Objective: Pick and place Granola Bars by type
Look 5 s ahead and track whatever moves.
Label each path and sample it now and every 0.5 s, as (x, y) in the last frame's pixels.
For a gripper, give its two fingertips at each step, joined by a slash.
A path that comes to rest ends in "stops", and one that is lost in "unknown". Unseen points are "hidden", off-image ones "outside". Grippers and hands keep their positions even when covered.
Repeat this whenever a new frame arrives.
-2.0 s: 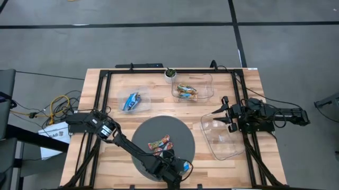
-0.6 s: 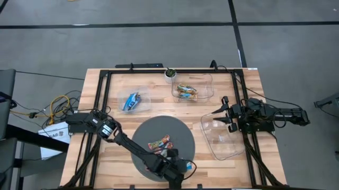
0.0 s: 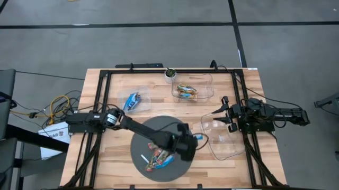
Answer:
blue granola bar: (192, 137) (191, 120) (190, 104) (188, 90) (186, 90) stops
robot's left gripper: (193, 140)/(193, 140) (192, 122)/(192, 122) (190, 104)/(190, 104) (188, 85)/(188, 85) (187, 87)/(187, 87) (186, 86)/(186, 87) (185, 84)/(185, 89) (185, 84)/(185, 89) (187, 81)/(187, 86) (184, 106)/(183, 112) (157, 120)/(156, 126)

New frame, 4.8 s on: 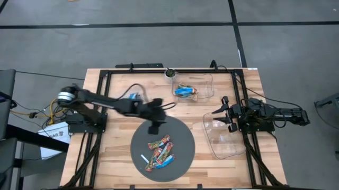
robot's left gripper: (169, 115)/(168, 121) (148, 124)/(146, 130) (139, 124)/(137, 130) (138, 122)/(136, 127) (134, 120)/(132, 126) (133, 116)/(132, 123) stops
robot's right gripper: (213, 119)/(212, 114) (213, 119)/(212, 114) (213, 119)/(212, 114) (213, 119)/(212, 114) (213, 119)/(212, 114) (213, 119)/(212, 114) (213, 119)/(212, 114) (213, 119)/(212, 114) (214, 117)/(212, 113) (209, 113)/(208, 109) (187, 121)/(186, 117)

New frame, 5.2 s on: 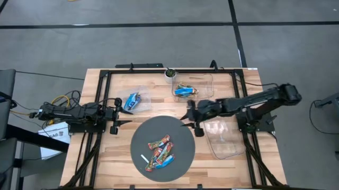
red and green granola bar: (159, 142) (159, 142) (159, 142) (159, 142) (159, 142) (159, 142) (159, 142) (159, 142) (158, 141) (163, 136) hidden
robot's right gripper: (181, 126)/(180, 121) (173, 136)/(172, 131) (169, 144)/(166, 136) (171, 143)/(168, 136) (164, 145)/(161, 138) (165, 144)/(162, 138) (163, 145)/(160, 139) (162, 146)/(159, 140) (161, 142)/(160, 141) (165, 136)/(165, 136) (184, 127)/(184, 126)

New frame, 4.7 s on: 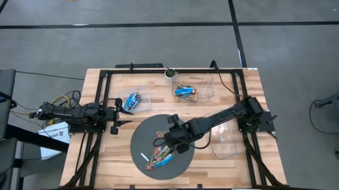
red and green granola bar: (167, 134) hidden hidden hidden hidden hidden hidden hidden hidden hidden (215, 125)
robot's right gripper: (170, 133)/(170, 133) (197, 121)/(197, 121) (210, 120)/(210, 120) (222, 119)/(222, 119) (219, 123)/(219, 123) (219, 125)/(219, 123) (218, 127)/(217, 123) (213, 128)/(213, 123) (199, 135)/(199, 130) (182, 147)/(181, 141) (171, 154)/(169, 149)

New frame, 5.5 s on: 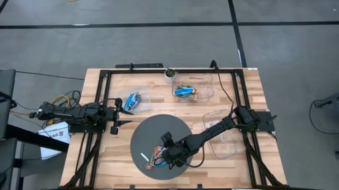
robot's right gripper: (167, 152)/(164, 147) (170, 151)/(167, 146) (169, 148)/(167, 145) (171, 144)/(171, 144) (190, 135)/(190, 134) (212, 125)/(212, 124) (226, 123)/(226, 122) (224, 128)/(224, 128) (218, 130)/(218, 130) (217, 132)/(217, 128) (217, 132)/(218, 125)

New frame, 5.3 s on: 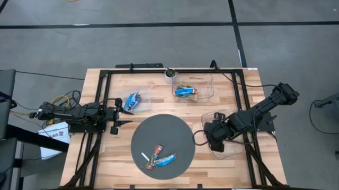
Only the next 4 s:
blue granola bar: (165, 160) (165, 160) (165, 160) (165, 160) (165, 160) (165, 160) (165, 159) (166, 157) (185, 142)
robot's right gripper: (211, 137)/(212, 130) (189, 158)/(188, 151) (172, 162)/(170, 154) (169, 166)/(166, 158) (170, 165)/(167, 157) (170, 161)/(168, 155) (168, 159)/(167, 157) (173, 155)/(172, 153) (195, 141)/(194, 139)

